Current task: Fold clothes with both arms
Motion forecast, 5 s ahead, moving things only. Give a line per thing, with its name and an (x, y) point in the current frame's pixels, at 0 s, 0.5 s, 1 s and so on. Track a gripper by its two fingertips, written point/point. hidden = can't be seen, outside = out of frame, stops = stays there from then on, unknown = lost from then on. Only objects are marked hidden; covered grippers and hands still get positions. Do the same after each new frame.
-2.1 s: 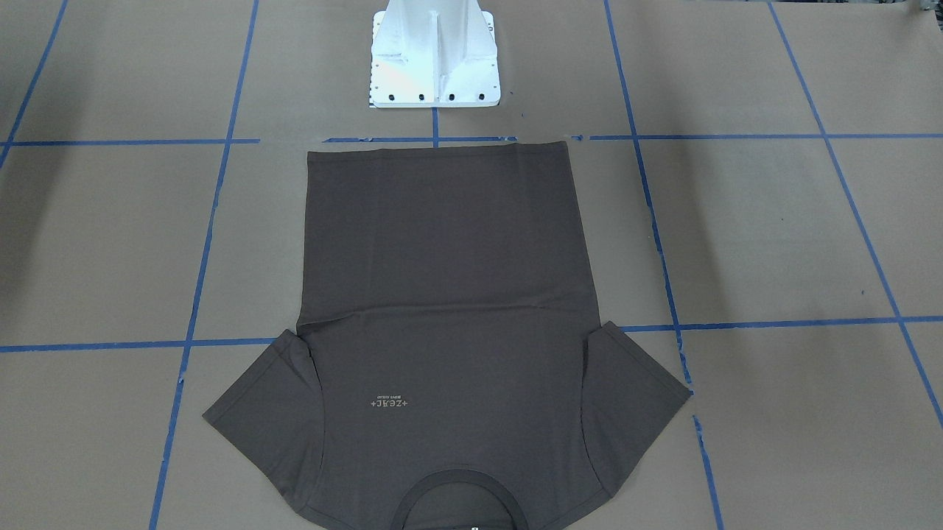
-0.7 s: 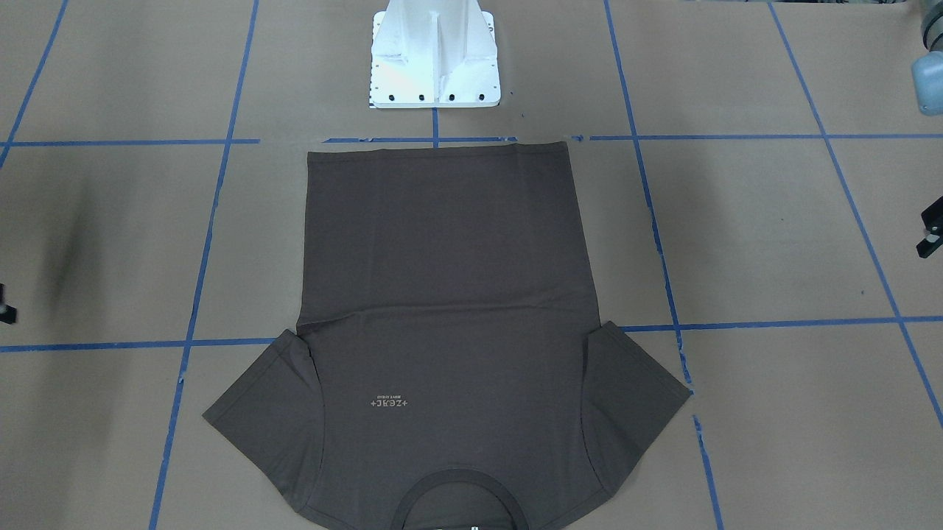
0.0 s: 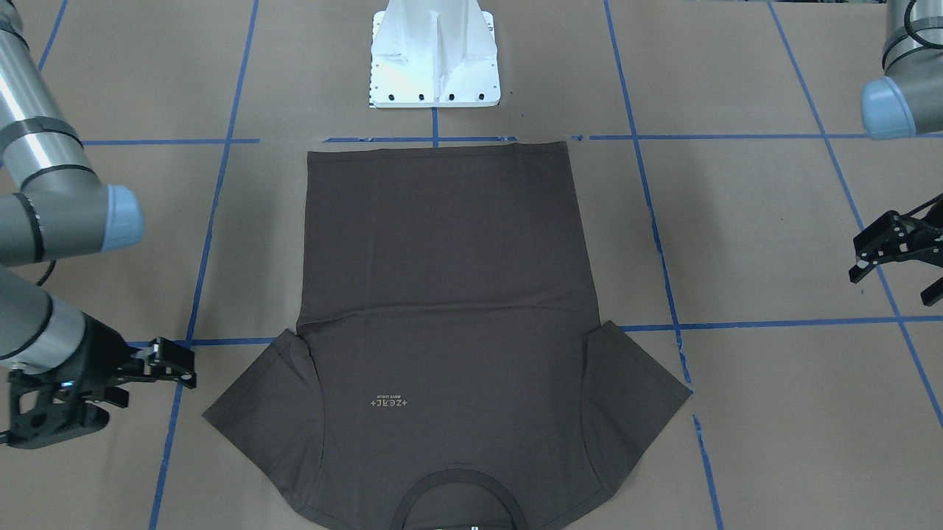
robot's right gripper: (191, 381)/(129, 399) (238, 392)/(180, 405) (239, 401)/(189, 410) (241, 408)/(194, 417) (240, 407)/(198, 415) (235, 408)/(208, 413) (238, 413)/(236, 414) (297, 415)/(296, 415) (359, 402)/(357, 402) (372, 400)/(370, 401) (379, 404)/(376, 405)

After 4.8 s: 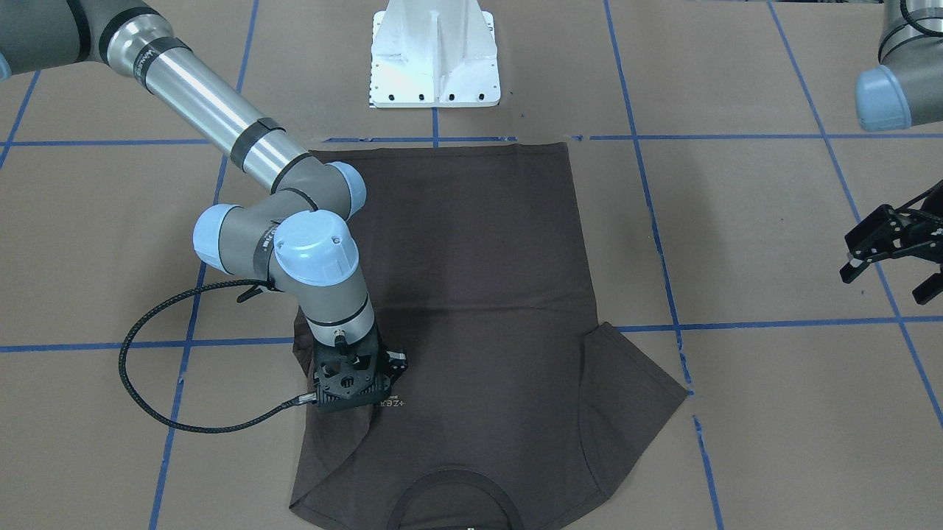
robot's left gripper: (914, 300)/(845, 280) (910, 307)/(841, 287) (836, 313)/(774, 298) (758, 330)/(703, 327) (722, 376)/(672, 382) (708, 398)/(659, 406) (696, 397)/(649, 405) (695, 399)/(655, 406) (681, 403)/(666, 406) (665, 401)/(664, 401) (619, 396)/(617, 396)
robot's right gripper: (374, 401)/(372, 402) (392, 405)/(372, 409) (375, 412)/(313, 420) (230, 382)/(157, 389) (212, 344)/(143, 356) (222, 340)/(154, 351) (228, 340)/(160, 350) (237, 339)/(170, 348) stops

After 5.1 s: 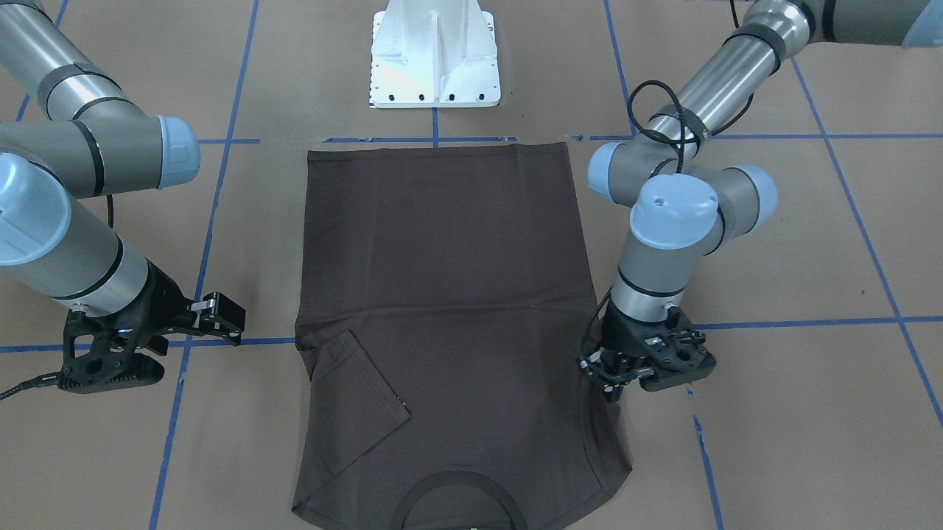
robot's left gripper: (611, 397)/(609, 398) (538, 406)/(536, 407) (524, 410)/(522, 410) (534, 392)/(489, 403) (565, 318)/(511, 323) (608, 236)/(552, 234) (611, 229)/(554, 226) stops
robot's right gripper: (237, 339)/(170, 348) (237, 339)/(171, 348) (240, 339)/(174, 348) (244, 327)/(178, 338) (272, 252)/(213, 256) (309, 171)/(260, 169) (332, 150)/(286, 149) (337, 157)/(292, 155) (339, 157)/(295, 156) (334, 159)/(293, 157) (329, 158)/(301, 158)

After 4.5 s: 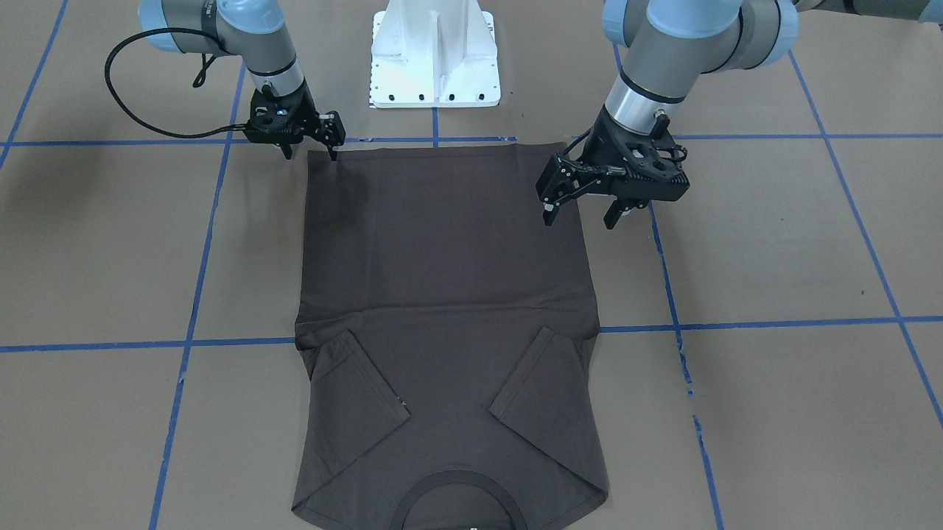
robot's left gripper: (604, 227)/(548, 223) (604, 228)/(548, 224) (604, 229)/(548, 225) (595, 224)/(541, 221) (567, 166)/(521, 171) (578, 144)/(539, 156) (580, 144)/(543, 157) (580, 144)/(545, 158) (576, 147)/(547, 158) (566, 152)/(555, 156) (558, 151)/(557, 152)
robot's right gripper: (334, 158)/(292, 157) (329, 158)/(301, 158) (317, 159)/(312, 159) (313, 156)/(312, 156) (314, 148)/(314, 148) (316, 148)/(315, 148) (316, 148)/(316, 148) (316, 148)/(315, 148) (311, 149)/(310, 149) stops

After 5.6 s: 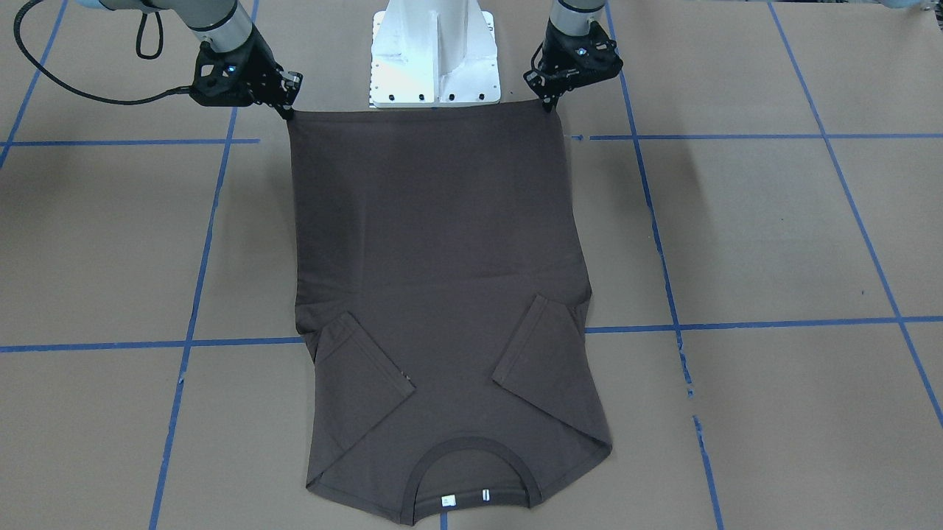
dark brown T-shirt: (443, 311) (438, 281) (432, 252) (432, 265) (434, 291) (436, 313) (436, 319) stops
robot's left gripper: (548, 112)/(547, 112) (531, 53)/(530, 53) (515, 41)/(513, 41) (544, 101)/(543, 101) (571, 194)/(569, 194) (594, 295)/(593, 295) (600, 327)/(598, 328) (602, 350)/(600, 350) (604, 359)/(603, 359) (600, 361)/(598, 362) (594, 362)/(593, 363)
robot's right gripper: (291, 118)/(291, 118) (276, 63)/(276, 63) (293, 74)/(292, 74) (283, 152)/(283, 152) (277, 230)/(276, 230) (270, 306)/(269, 306) (280, 355)/(280, 355) (278, 387)/(278, 387) (274, 392)/(274, 392) (277, 392)/(277, 392) (288, 388)/(286, 387)

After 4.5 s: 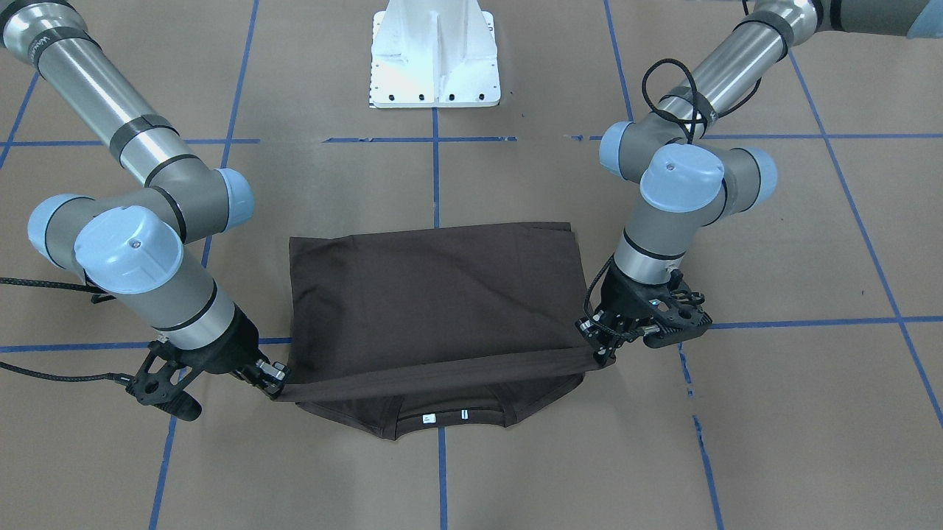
dark brown T-shirt: (436, 324) (437, 325) (437, 325) (438, 325) (438, 325) (427, 310) (414, 291) (399, 268) (381, 234) (368, 211) (368, 213)
robot's left gripper: (600, 361)/(599, 362) (594, 362)/(593, 363) (615, 363)/(583, 372) (622, 356)/(572, 369) (616, 351)/(565, 362) (616, 350)/(566, 361) (612, 348)/(561, 359) (582, 314)/(529, 317) (540, 249)/(483, 234) (542, 229)/(481, 195) (549, 191)/(485, 144)
robot's right gripper: (277, 392)/(277, 392) (288, 388)/(286, 387) (306, 384)/(274, 374) (320, 301)/(275, 295) (317, 244)/(275, 242) (313, 242)/(292, 241) (299, 231)/(297, 231) (293, 143)/(291, 143) (306, 82)/(305, 82) (317, 72)/(316, 72) (336, 69)/(315, 76)

